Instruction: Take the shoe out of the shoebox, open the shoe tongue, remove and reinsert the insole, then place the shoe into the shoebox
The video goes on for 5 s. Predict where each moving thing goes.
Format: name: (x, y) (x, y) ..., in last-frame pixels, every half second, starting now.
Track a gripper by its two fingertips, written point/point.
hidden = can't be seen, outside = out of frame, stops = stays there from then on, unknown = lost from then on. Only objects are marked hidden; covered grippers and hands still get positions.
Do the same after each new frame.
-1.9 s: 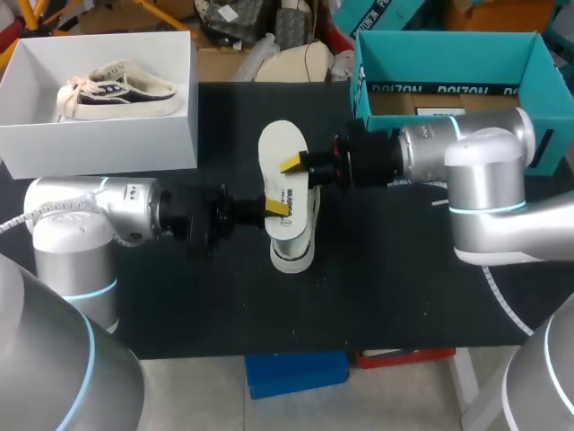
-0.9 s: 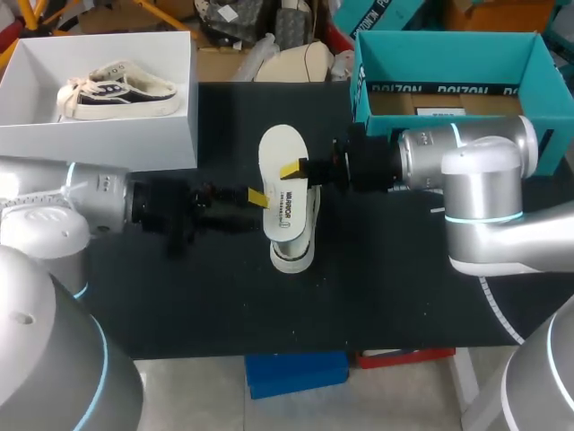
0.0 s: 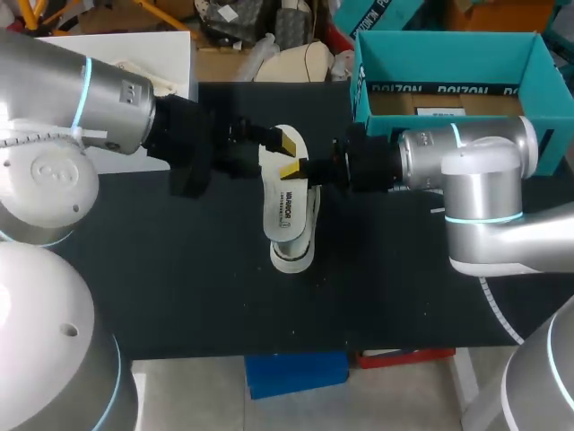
robot's left gripper: (294, 153)/(264, 172) (300, 148)/(262, 165) (308, 154)/(264, 176) (302, 170)/(248, 178) (301, 186)/(246, 191) (305, 179)/(251, 182) (308, 150)/(256, 152) (310, 119)/(261, 121) (313, 110)/(265, 113) (311, 120)/(261, 124) (310, 164)/(257, 167)

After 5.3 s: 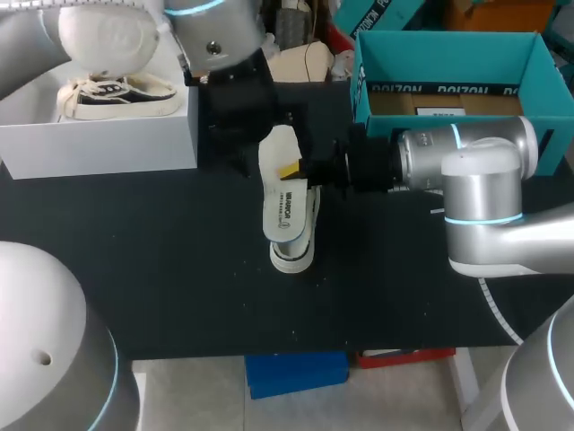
white insole: (284, 183) (284, 183) (284, 183) (284, 183) (284, 183) (284, 183) (284, 183) (284, 185) (282, 190) (262, 203) (254, 213)
robot's left gripper: (307, 164)/(255, 175) (274, 158)/(230, 183) (259, 149)/(234, 190) (250, 157)/(240, 197) (240, 172)/(246, 206) (248, 178)/(255, 204) (277, 189)/(279, 202) (291, 187)/(291, 192) (289, 196)/(289, 198) (265, 218)/(264, 221) (261, 213)/(260, 216)
robot's right gripper: (279, 176)/(280, 178) (279, 176)/(280, 178) (279, 176)/(280, 178) (279, 176)/(280, 178) (279, 176)/(280, 178) (279, 176)/(280, 178) (279, 176)/(280, 178) (279, 176)/(280, 178) (283, 169)/(289, 186) (308, 171)/(327, 198) (320, 168)/(342, 195)

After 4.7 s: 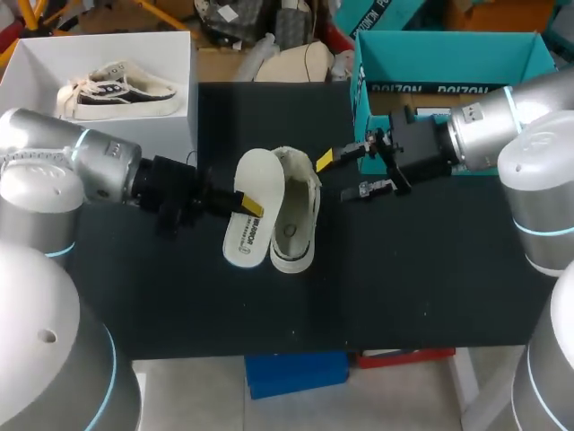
white insole: (255, 207) (253, 216) (250, 231) (255, 244) (266, 246) (282, 236) (291, 226) (292, 229) (292, 229) (293, 224) (294, 215)
robot's left gripper: (261, 214)/(260, 217) (260, 221)/(259, 224) (257, 235)/(255, 238) (256, 256)/(253, 259) (270, 259)/(268, 261) (288, 242)/(285, 244) (297, 229)/(295, 231) (304, 220)/(289, 233) (296, 231)/(278, 247) (284, 244)/(282, 246) (287, 232)/(285, 234)
robot's right gripper: (317, 169)/(338, 196) (324, 176)/(348, 200) (346, 210)/(376, 232) (362, 223)/(393, 242) stops

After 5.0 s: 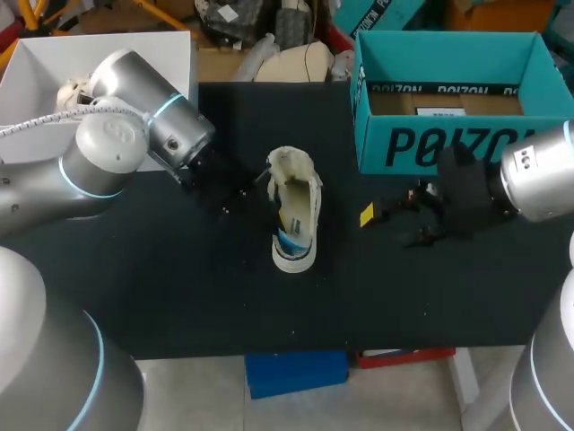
robot's left gripper: (287, 232)/(285, 234) (290, 220)/(288, 222) (292, 234)/(290, 235) (299, 239)/(287, 245) (307, 216)/(292, 225) (287, 227)/(287, 227) (289, 240)/(289, 240) (292, 245)/(292, 245) (297, 250)/(297, 250) (300, 199)/(300, 199) (274, 140)/(274, 140)

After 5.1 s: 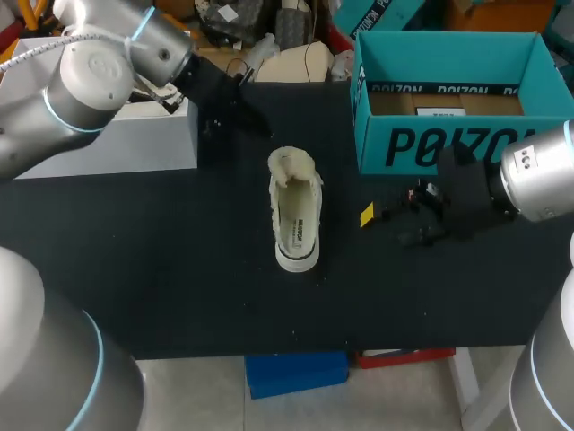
robot's left gripper: (275, 135)/(275, 135) (287, 134)/(287, 134) (304, 146)/(304, 146) (316, 164)/(316, 164) (318, 167)/(318, 167) (313, 177)/(313, 177) (319, 172)/(319, 172) (289, 146)/(289, 146) (271, 156)/(271, 156) (282, 164)/(282, 164) (290, 183)/(290, 183)

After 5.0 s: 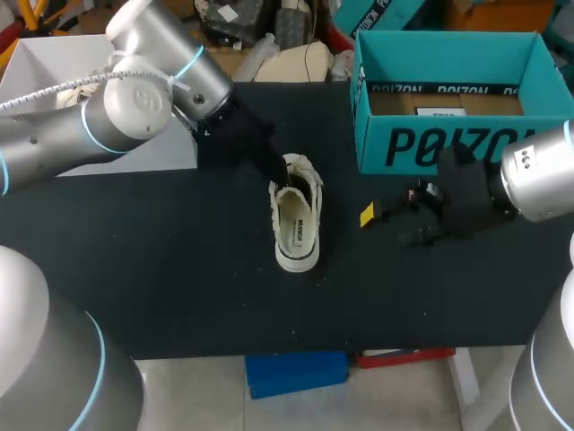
robot's left gripper: (290, 183)/(290, 183) (293, 191)/(293, 191) (280, 171)/(280, 171) (272, 171)/(272, 171) (267, 171)/(267, 171) (248, 160)/(237, 180) (240, 149)/(230, 190) (209, 156)/(198, 194) stops
robot's right gripper: (363, 222)/(394, 241) (363, 222)/(394, 241) (363, 222)/(394, 241) (363, 222)/(395, 241) (363, 222)/(395, 241) (363, 222)/(395, 241) (363, 222)/(395, 241) (363, 222)/(395, 241) (369, 219)/(404, 239) (348, 190)/(390, 204) (329, 178)/(373, 183)

